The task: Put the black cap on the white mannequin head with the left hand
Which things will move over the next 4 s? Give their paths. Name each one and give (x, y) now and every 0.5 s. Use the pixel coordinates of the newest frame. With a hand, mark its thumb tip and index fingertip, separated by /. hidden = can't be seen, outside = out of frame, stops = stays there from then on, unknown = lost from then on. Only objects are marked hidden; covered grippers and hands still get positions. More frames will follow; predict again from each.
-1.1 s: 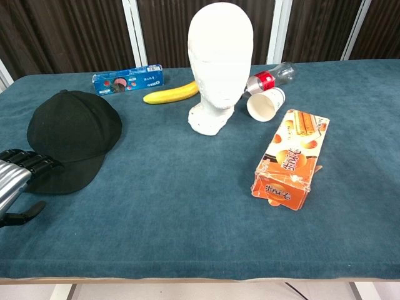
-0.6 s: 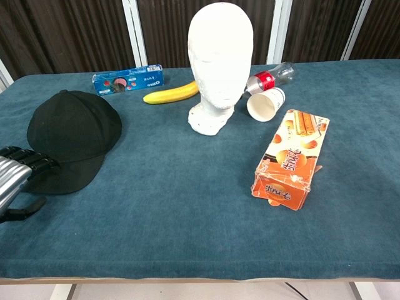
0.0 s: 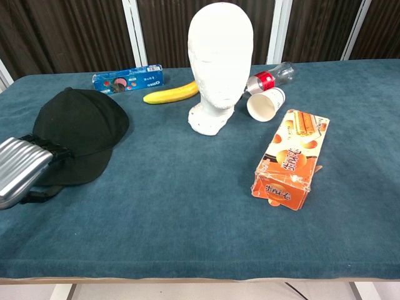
black baseball cap: (79, 134) (81, 109) (50, 25) hidden hidden hidden (229, 3) (224, 20) (217, 34)
left robot hand: (63, 184)/(71, 154) (57, 142)/(58, 121) outside outside outside outside (195, 30)/(196, 13) (190, 54)/(196, 19) (179, 75)/(194, 1)

